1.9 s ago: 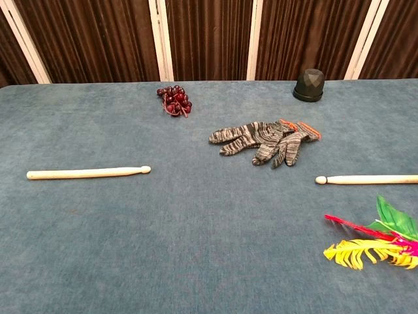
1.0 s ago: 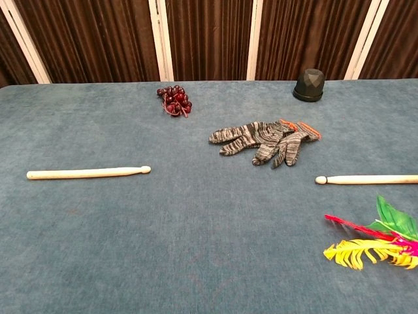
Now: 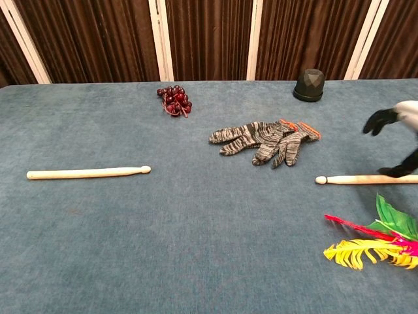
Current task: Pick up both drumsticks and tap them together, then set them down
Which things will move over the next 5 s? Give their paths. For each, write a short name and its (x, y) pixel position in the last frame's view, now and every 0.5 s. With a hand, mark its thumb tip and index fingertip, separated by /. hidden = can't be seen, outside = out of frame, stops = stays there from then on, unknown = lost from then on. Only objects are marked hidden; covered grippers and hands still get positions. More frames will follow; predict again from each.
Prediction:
wooden drumstick with black ring: (379, 179) (379, 179) (379, 179) (379, 179) (379, 178) (379, 177) (380, 177) (381, 177) (378, 177) (378, 175) (371, 169)
right robot hand: (378, 171)/(365, 132) (377, 185)/(368, 156) (384, 188)/(379, 165) (380, 182)/(375, 163) (378, 181)/(376, 167) (380, 182)/(378, 170) (383, 181)/(381, 170) (384, 181)/(383, 172) (381, 183)/(381, 173) (382, 181)/(382, 171) (374, 175)/(375, 165)

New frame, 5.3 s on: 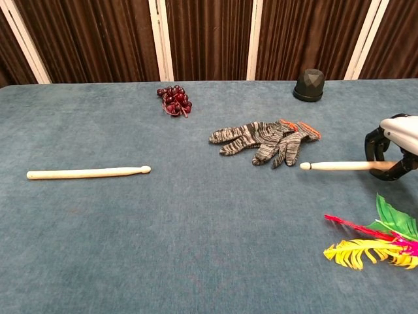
wooden drumstick with black ring: (367, 166) (359, 156) (354, 145) (358, 134) (367, 114) (374, 108) (379, 110) (386, 111) (390, 113) (392, 115) (393, 116)
left robot hand: outside outside outside outside outside (0, 159)/(14, 132) (6, 166)/(20, 143) (27, 173)/(40, 154) (47, 177)/(57, 162) (53, 178)/(61, 167) (56, 178)/(62, 169)
right robot hand: (370, 171)/(371, 162) (363, 161)/(363, 151) (359, 151)/(360, 141) (362, 140)/(362, 129) (373, 121)/(374, 109) (380, 115)/(381, 103) (386, 116)/(387, 104) (393, 117)/(393, 106) (397, 119)/(398, 108) (399, 121)/(400, 110) (401, 122)/(401, 111)

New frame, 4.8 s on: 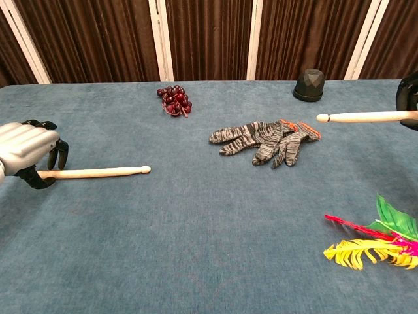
wooden drumstick with black ring: (393, 116) (394, 116) (395, 117) (396, 117) (398, 115) (398, 116) (399, 112) (402, 99) (401, 71) (367, 36) (328, 28)
plain wooden drumstick: (89, 173) (89, 173) (88, 173) (88, 173) (88, 172) (85, 166) (83, 151) (78, 115) (66, 83) (87, 77) (123, 74)
left robot hand: (54, 179)/(61, 168) (59, 178)/(64, 170) (60, 179)/(64, 171) (60, 179)/(65, 171) (61, 179)/(66, 171) (57, 175)/(62, 166) (57, 162)/(61, 152) (51, 127)/(56, 116) (39, 99)/(42, 85) (62, 94)/(63, 81) (95, 96)/(96, 83)
right robot hand: (400, 122)/(401, 111) (402, 122)/(402, 111) (402, 122)/(404, 112) (403, 123)/(404, 112) (405, 121)/(406, 110) (406, 121)/(406, 110) (407, 118)/(408, 107) (411, 105)/(411, 94) (409, 77)/(411, 66) (373, 42)/(377, 33) (330, 34)/(336, 25)

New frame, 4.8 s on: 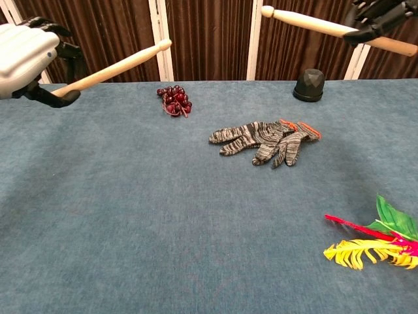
wooden drumstick with black ring: (340, 31) (314, 26) (291, 26) (272, 29) (261, 23) (265, 26) (299, 30) (345, 70) (366, 116) (371, 141) (373, 164)
plain wooden drumstick: (106, 73) (143, 75) (173, 71) (192, 61) (202, 56) (199, 48) (166, 43) (83, 66) (37, 114) (60, 146) (78, 162)
left robot hand: (79, 93)/(80, 80) (114, 100)/(115, 86) (144, 102)/(145, 88) (163, 99)/(162, 85) (175, 98)/(175, 84) (175, 89)/(174, 75) (140, 83)/(140, 69) (59, 95)/(60, 80) (15, 129)/(19, 115) (34, 158)/(40, 145) (47, 167)/(54, 157)
right robot hand: (344, 37)/(349, 27) (315, 30)/(321, 22) (290, 30)/(297, 21) (273, 33)/(280, 24) (263, 27)/(270, 18) (267, 29)/(274, 20) (300, 34)/(306, 24) (350, 74)/(354, 63) (377, 120)/(378, 110) (381, 144)/(382, 134) (383, 164)/(378, 151)

